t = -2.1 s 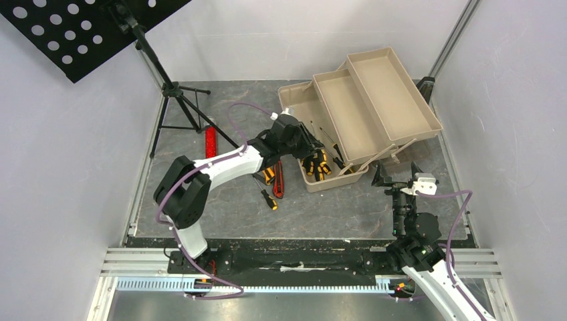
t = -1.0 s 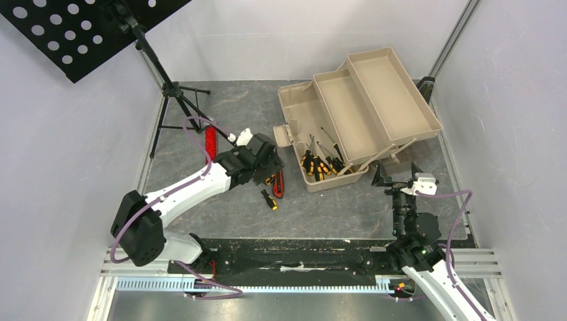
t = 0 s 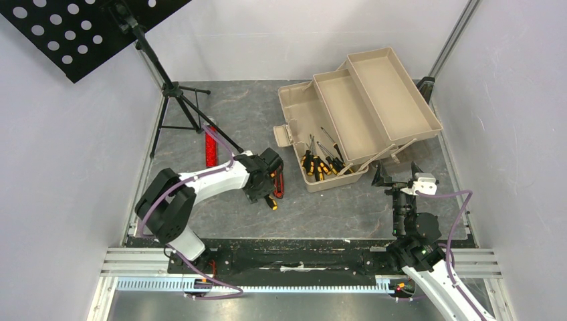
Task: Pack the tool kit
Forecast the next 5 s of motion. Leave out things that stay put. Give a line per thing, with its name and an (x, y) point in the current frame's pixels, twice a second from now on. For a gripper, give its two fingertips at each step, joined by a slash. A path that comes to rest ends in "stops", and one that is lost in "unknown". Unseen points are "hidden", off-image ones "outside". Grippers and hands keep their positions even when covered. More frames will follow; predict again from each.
short black and yellow screwdriver: (268, 198) (261, 202) (276, 180) (301, 160) (315, 154) stops
yellow utility knife: (265, 170) (265, 170) (265, 170) (265, 170) (265, 170) (265, 170) (265, 170) (265, 170) (265, 170) (267, 161) (276, 143)
robot's left gripper: (257, 199)/(268, 193) (258, 201)/(260, 199) (272, 174)/(274, 172) (308, 151)/(310, 149) (316, 153)/(328, 145) (300, 145)/(314, 137) (255, 163)/(270, 153) (249, 169)/(261, 160) (256, 169)/(267, 163) (260, 168)/(266, 164) (270, 139)/(275, 135)

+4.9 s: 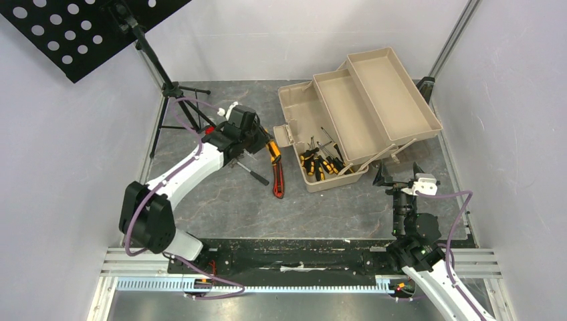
yellow utility knife: (271, 145) (317, 124) (345, 120) (356, 127) stops
red utility knife: (278, 178) (278, 178) (278, 178) (278, 178) (278, 178) (278, 178) (278, 178) (278, 178) (276, 184) (283, 165) (307, 134)
robot's left gripper: (267, 143)/(272, 138) (313, 117)/(318, 113) (345, 116)/(350, 113) (343, 119)/(356, 110) (311, 113)/(326, 104) (260, 152)/(275, 143) (266, 174)/(281, 169) (272, 181)/(286, 178) (273, 187)/(281, 185) (277, 169)/(284, 165) (308, 136)/(314, 132)

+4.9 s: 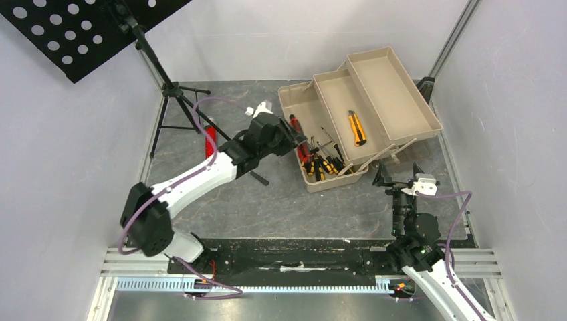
red utility knife: (299, 138) (342, 116) (350, 123) (346, 126) stops
claw hammer: (249, 171) (249, 171) (249, 171) (249, 171) (249, 171) (249, 171) (249, 171) (249, 171) (249, 172) (257, 182) (277, 203)
robot's left gripper: (298, 143)/(305, 138) (340, 121)/(347, 117) (344, 126)/(354, 120) (339, 124)/(353, 114) (289, 113)/(304, 103) (223, 162)/(242, 150) (188, 163)/(212, 152) (166, 170)/(190, 155) (161, 171)/(184, 155) stops
robot's right gripper: (382, 159)/(412, 161) (382, 159)/(413, 161) (383, 159)/(413, 161) (383, 159)/(413, 161) (393, 145)/(427, 146) (351, 143)/(380, 129) (287, 181)/(303, 158) (255, 186)/(265, 169) (258, 178)/(263, 171) (272, 187)/(272, 187) (291, 210)/(293, 206)

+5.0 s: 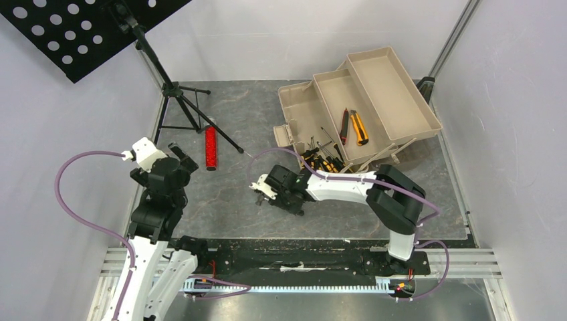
long black and yellow screwdriver: (322, 162) (322, 162) (322, 162) (322, 162) (322, 162) (322, 162) (322, 162) (322, 162) (322, 162) (311, 165) (290, 170)
short black and yellow screwdriver: (312, 152) (312, 152) (312, 152) hidden (312, 152) (312, 152) (312, 152) (313, 152) (314, 152) (304, 154) (282, 158)
yellow utility knife: (359, 127) (359, 127) (359, 127) (359, 127) (359, 127) (359, 127) (359, 127) (359, 127) (359, 127) (349, 131) (328, 141)
red utility knife: (345, 127) (345, 127) (345, 127) (345, 127) (345, 127) (345, 127) (345, 127) (345, 127) (345, 127) (335, 131) (316, 141)
claw hammer: (279, 205) (278, 205) (276, 203) (283, 145) (367, 99) (385, 99) (385, 99) (385, 99) (385, 99) (378, 104) (359, 116)
beige folding toolbox: (357, 121) (357, 121) (357, 121) (357, 121) (357, 121) (357, 121) (357, 121) (357, 121) (357, 121) (348, 124) (328, 131)
robot's left gripper: (160, 171)/(182, 154) (159, 171)/(182, 155) (159, 171)/(182, 155) (159, 171)/(181, 155) (160, 170)/(183, 154) (164, 168)/(187, 152) (199, 156)/(219, 146) (260, 152)/(282, 147) (287, 159)/(303, 157) (289, 156)/(289, 156) (255, 165)/(255, 165)
robot's right gripper: (291, 210)/(292, 206) (286, 210)/(288, 205) (284, 206)/(285, 205) (291, 154)/(291, 153) (377, 95)/(378, 95) (387, 103)/(393, 101) (390, 95)/(418, 91) (392, 112)/(424, 116) (409, 124)/(444, 132) (415, 131)/(450, 140) (406, 124)/(442, 128)

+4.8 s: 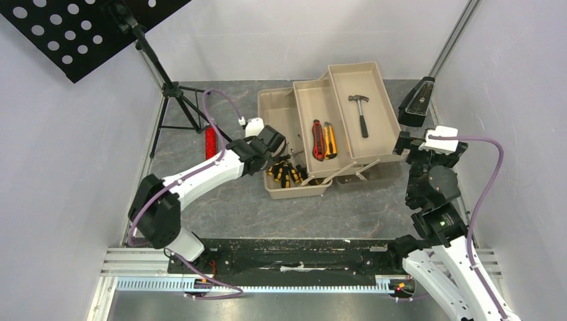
long black and yellow screwdriver: (291, 169) (285, 170) (280, 171) (280, 171) (280, 171) (280, 171) (282, 171) (293, 172) (311, 175) hidden hidden
short black and yellow screwdriver: (283, 158) (277, 159) (272, 160) (272, 160) (272, 160) (272, 160) (274, 160) (286, 160) (302, 160) hidden hidden
yellow utility knife: (330, 140) (323, 142) (318, 143) (317, 142) (317, 142) (315, 142) (311, 141) hidden hidden hidden hidden
red utility knife: (318, 140) (311, 142) (306, 143) (305, 142) (305, 142) (303, 142) (300, 141) (308, 141) (319, 142) hidden hidden
claw hammer: (361, 115) (355, 116) (349, 117) (348, 116) (348, 116) (345, 115) (336, 113) (335, 113) (340, 117) (340, 123) (332, 130)
beige folding toolbox: (330, 130) (324, 132) (319, 133) (319, 133) (318, 133) (318, 133) (318, 131) (329, 129) (343, 127) (347, 126) (341, 128)
robot's left gripper: (262, 162)/(262, 162) (249, 164)/(249, 164) (250, 164)/(250, 164) (250, 165)/(250, 165) (250, 165)/(250, 165) (250, 165)/(250, 165) (251, 164)/(251, 164) (270, 165)/(270, 165) (290, 162)/(290, 162) (298, 163)/(298, 163) (295, 167)/(296, 166)
robot's right gripper: (409, 127)/(445, 133) (405, 110)/(440, 112) (404, 131)/(428, 139) (381, 146)/(398, 150) (377, 154)/(385, 156) (383, 152)/(383, 152) (388, 140)/(389, 140) (396, 121)/(397, 121) (383, 114)/(384, 113) (355, 125)/(355, 124) (334, 132)/(334, 132)

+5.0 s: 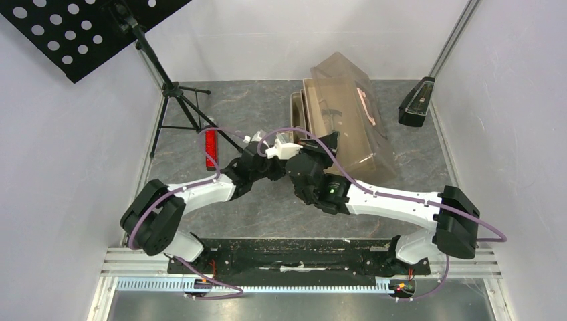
claw hammer: (332, 129) (319, 135) stops
beige folding toolbox: (342, 128) (332, 130) (324, 139) stops
robot's left gripper: (296, 167)/(297, 166) (290, 170)/(291, 168) (292, 169)/(294, 168) (270, 170)/(275, 165) (251, 169)/(258, 162) (264, 159)/(270, 152) (274, 149)/(279, 142) (282, 145)/(286, 136) stops
robot's right gripper: (335, 132)/(335, 131) (300, 144)/(302, 141) (273, 150)/(283, 135) (313, 128)/(335, 114) (321, 130)/(341, 119) (317, 129)/(333, 120) stops

